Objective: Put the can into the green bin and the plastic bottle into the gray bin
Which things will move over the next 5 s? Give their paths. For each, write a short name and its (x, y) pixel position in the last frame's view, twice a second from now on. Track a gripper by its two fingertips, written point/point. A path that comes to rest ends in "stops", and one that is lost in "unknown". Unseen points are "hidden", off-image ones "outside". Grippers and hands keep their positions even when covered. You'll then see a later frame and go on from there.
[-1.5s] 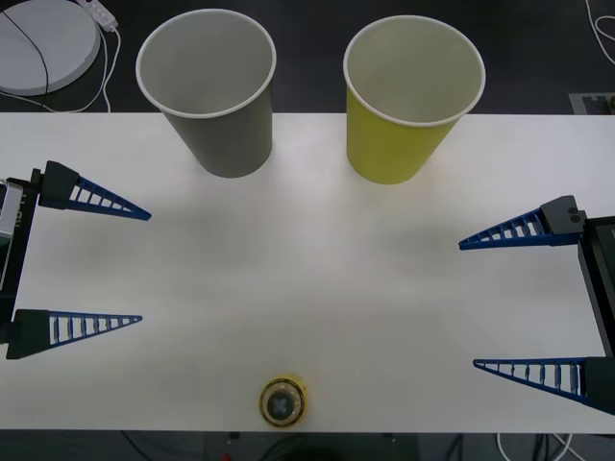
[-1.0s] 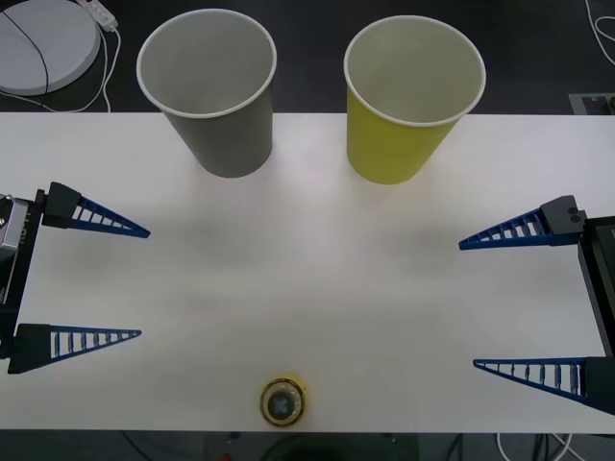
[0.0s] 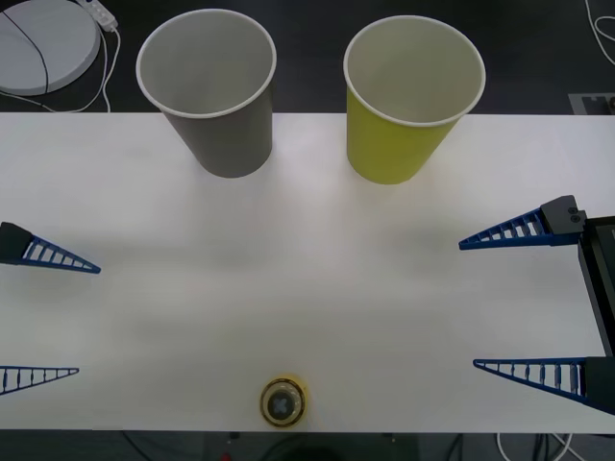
robot's left gripper: (77, 366)/(99, 274) (69, 401)/(95, 305) (84, 423)/(104, 328) (122, 433)/(134, 343) (156, 450)/(165, 361) (187, 457)/(192, 371) (224, 457)/(224, 372) (253, 454)/(251, 369) (274, 450)/(269, 365) (293, 443)/(286, 359) (309, 442)/(300, 358)

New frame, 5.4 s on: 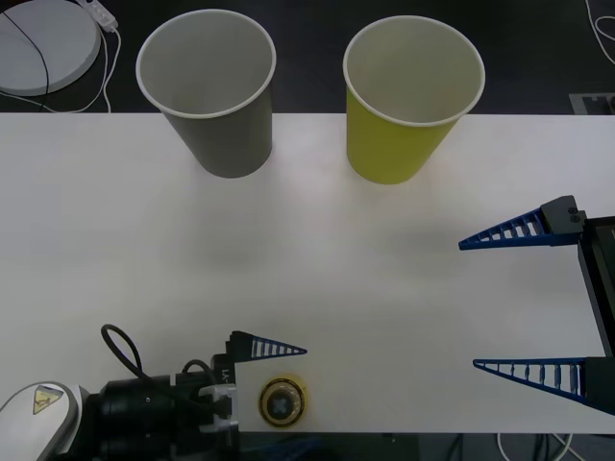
yellow plastic bottle with black cap: (283, 401) (283, 401) (284, 401) (284, 401) (273, 396) (260, 389) (231, 365) (196, 329) (170, 304) (136, 287) (101, 270)
robot's left gripper: (315, 439)/(305, 356) (318, 440)/(308, 357) (314, 420)/(310, 381) (312, 410)/(309, 388) (303, 404)/(300, 381) (292, 395)/(289, 372) (263, 367)/(257, 345) (230, 325)/(220, 306) (202, 291)/(189, 275) (166, 273)/(152, 259) (134, 258)/(120, 246)

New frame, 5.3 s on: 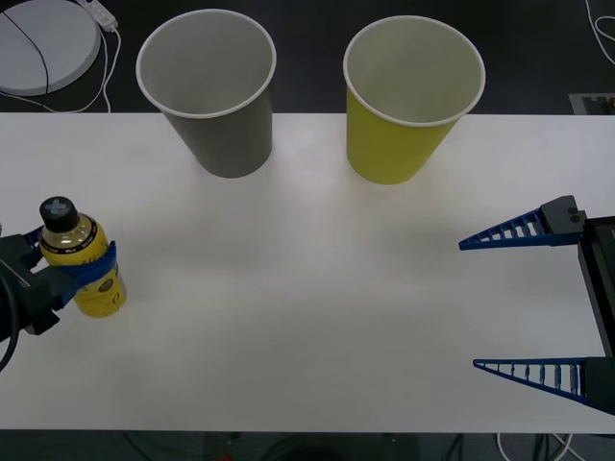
yellow plastic bottle with black cap: (83, 260) (64, 231) (58, 203) (53, 172) (48, 140) (47, 111) (58, 88) (68, 57) (100, 24) (135, 13) (168, 4)
robot's left gripper: (116, 240)/(101, 228) (99, 214)/(84, 202) (96, 187)/(81, 174) (87, 163)/(72, 149) (85, 131)/(72, 117) (91, 104)/(79, 90) (108, 88)/(98, 73) (111, 58)/(101, 43) (151, 22)/(141, 8) (192, 0)/outside outside

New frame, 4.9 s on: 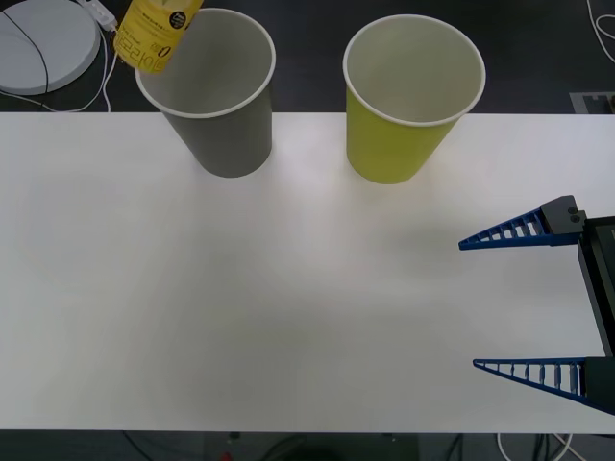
yellow plastic bottle with black cap: (166, 4) (178, 3) (194, 11) (238, 81) (227, 87) (203, 93) stops
robot's left gripper: outside outside outside (251, 2)/outside (248, 6)/outside (229, 16)/outside (203, 55)/(175, 3) (170, 88)/(150, 33) (142, 114)/(129, 55) (143, 114)/(129, 56) (155, 140)/(140, 77)

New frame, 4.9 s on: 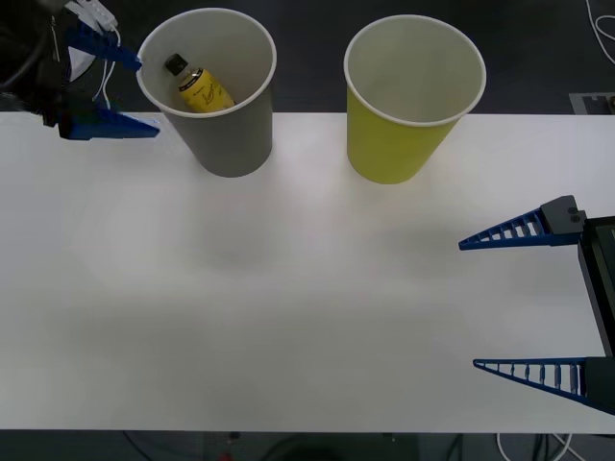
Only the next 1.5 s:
robot's left gripper: (156, 133)/(140, 72) (141, 191)/(127, 119) (117, 245)/(113, 163) (116, 300)/(117, 208)

